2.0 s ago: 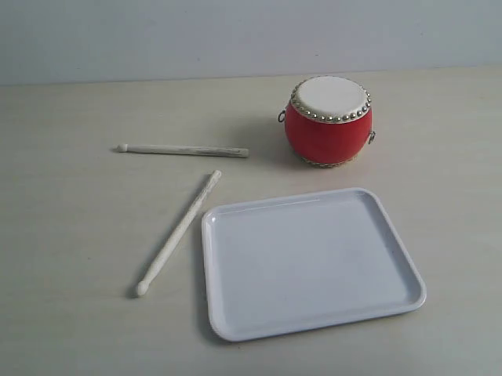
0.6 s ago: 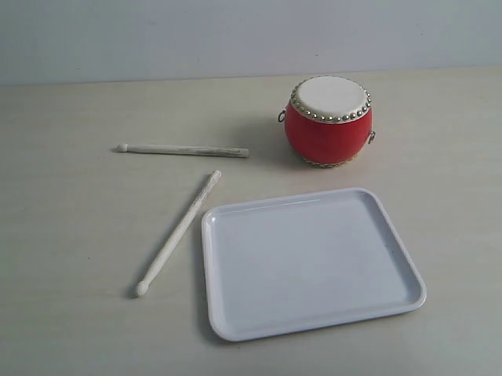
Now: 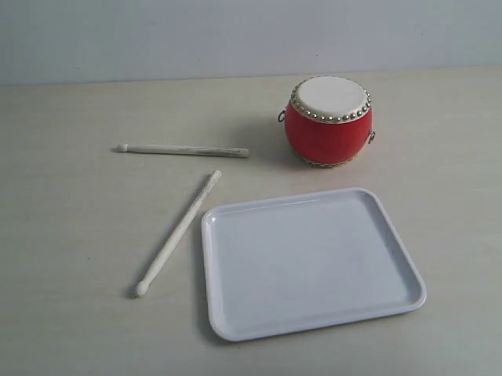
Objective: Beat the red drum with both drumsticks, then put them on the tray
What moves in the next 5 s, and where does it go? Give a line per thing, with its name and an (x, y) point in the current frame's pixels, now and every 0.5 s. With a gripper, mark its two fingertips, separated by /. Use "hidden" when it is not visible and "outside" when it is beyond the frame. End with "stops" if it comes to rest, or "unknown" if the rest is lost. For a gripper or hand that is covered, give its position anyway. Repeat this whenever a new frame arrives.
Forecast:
robot's left gripper: outside outside outside (12, 86)/(12, 86) outside (84, 161)/(84, 161) (89, 168)/(113, 176) (140, 216)/(166, 226) (148, 235)/(173, 245) (155, 234)/(180, 244) (150, 232)/(175, 243)

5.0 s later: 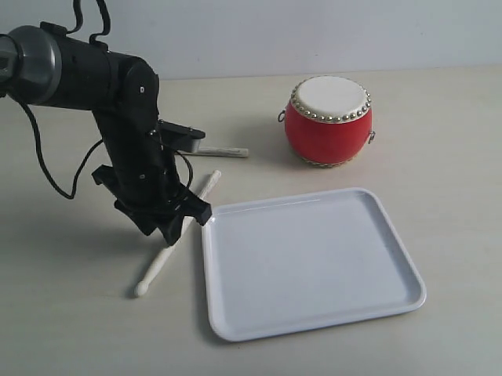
white wooden drumstick: (184, 151) (184, 151) (184, 151) (184, 151) (184, 150) (186, 145) (180, 149) (174, 154) (151, 170) (146, 206) (172, 209)
robot's left gripper: (153, 233)/(178, 244) (134, 133)/(153, 158) (163, 125)/(163, 152) (154, 137)/(154, 162) (160, 135)/(158, 160) (161, 144)/(160, 153) (154, 130)/(153, 140) (162, 138)/(163, 149) (117, 174)/(120, 185) (115, 219)/(120, 231) (136, 228)/(142, 238)

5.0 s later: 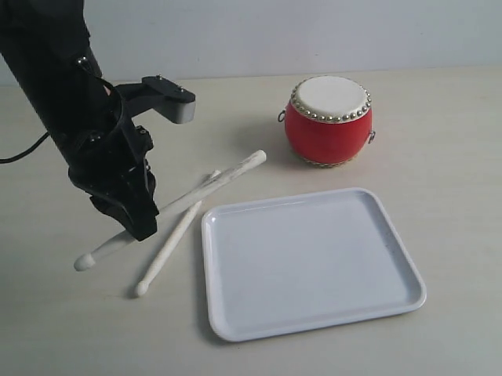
white wooden drumstick: (173, 209) (185, 218) (203, 216) (218, 228) (233, 243) (246, 253) (257, 262) (258, 261) (260, 261) (270, 253) (276, 248)
robot's left gripper: (139, 228)/(146, 238) (147, 244)/(153, 254) (167, 245)/(174, 254) (184, 259)/(191, 268) (201, 278)/(208, 288) (219, 296)/(226, 308) (219, 296)/(226, 308) (218, 298)/(225, 310) (223, 296)/(230, 308) (231, 285)/(239, 297) (245, 275)/(253, 286)
robot's right gripper: outside (423, 79)/(432, 61) (330, 187)/(317, 135) (323, 212)/(298, 169) (311, 223)/(288, 186) (298, 237)/(273, 201) (288, 235)/(273, 210) (282, 237)/(272, 222) (280, 258)/(259, 226) (276, 258)/(259, 230) (276, 244)/(267, 230)

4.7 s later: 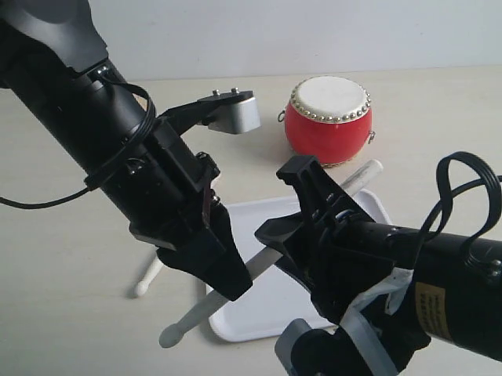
white wooden drumstick: (275, 251) (278, 247) (286, 228) (316, 151) (346, 74) (325, 36) (322, 22) (334, 18) (307, 26) (264, 37) (249, 41)
robot's left gripper: (239, 284)/(247, 295) (248, 271)/(256, 281) (250, 194)/(287, 235) (199, 42)/(242, 93) (189, 72)/(239, 112) (184, 76)/(237, 103) (211, 38)/(261, 47) (209, 28)/(231, 12) (259, 77)/(271, 83) (267, 79)/(280, 88) (272, 75)/(278, 82)
robot's right gripper: (276, 254)/(261, 230) (277, 241)/(269, 227) (283, 231)/(277, 215) (347, 146)/(355, 130) (361, 57)/(374, 56) (273, 21)/(278, 23) outside outside/(322, 0) (268, 12)/(272, 15) (237, 18)/(242, 22) (223, 18)/(228, 22)

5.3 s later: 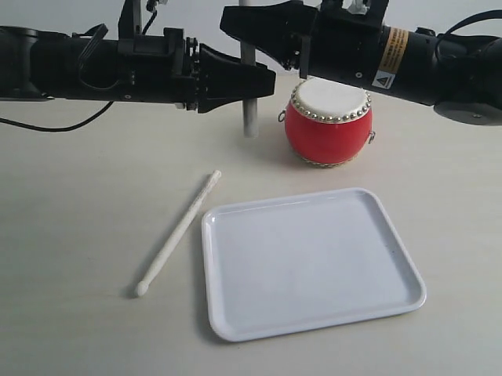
white wooden drumstick: (248, 40) (248, 40) (231, 34) (171, 19) (106, 5) (104, 9) (92, 17) (76, 20) stops
robot's left gripper: (271, 74)/(280, 83) (274, 77)/(278, 80) (263, 73)/(266, 74) (204, 58)/(207, 57) (131, 37)/(136, 37) (129, 42)/(134, 42) (110, 60)/(117, 61) (91, 63)/(99, 64) stops
robot's right gripper: (222, 20)/(227, 24) (221, 21)/(226, 25) (214, 16)/(231, 25) (256, 20)/(277, 19) (211, 79)/(237, 46) (340, 117)/(339, 73) (227, 160)/(210, 122) (221, 202)/(197, 177) (216, 203)/(191, 182) (213, 200)/(189, 182) (205, 205)/(179, 187)

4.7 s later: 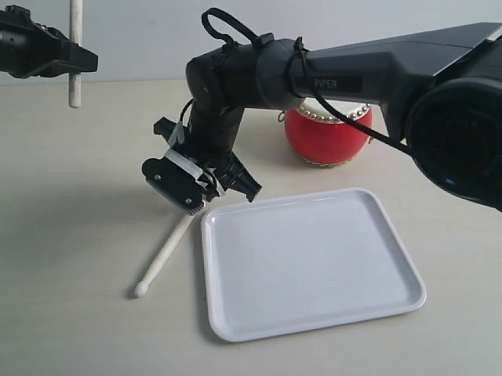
white wooden drumstick: (76, 20) (76, 20) (76, 20) (76, 20) (76, 20) (92, 37) (168, 61) (220, 90) (228, 102) (251, 95) (270, 107)
white wooden drumstick: (179, 233) (179, 233) (173, 231) (162, 210) (152, 150) (263, 72) (383, 70) (416, 114) (418, 116) (419, 88) (413, 98)
robot's left gripper: (89, 63)/(98, 64) (89, 63)/(98, 64) (89, 63)/(98, 64) (89, 63)/(98, 64) (88, 62)/(97, 63) (94, 83)/(102, 84) (176, 122)/(185, 128) (197, 135)/(207, 142) (201, 124)/(210, 131) (226, 131)/(235, 138) (238, 139)/(246, 147)
robot's right gripper: (213, 200)/(188, 182) (207, 203)/(182, 186) (205, 204)/(191, 195) (202, 200)/(193, 193) (191, 154)/(187, 143) (289, 91)/(293, 79) (446, 82)/(458, 76) (415, 122)/(426, 118) (431, 159)/(441, 155) (427, 118)/(438, 113) (418, 153)/(429, 149)

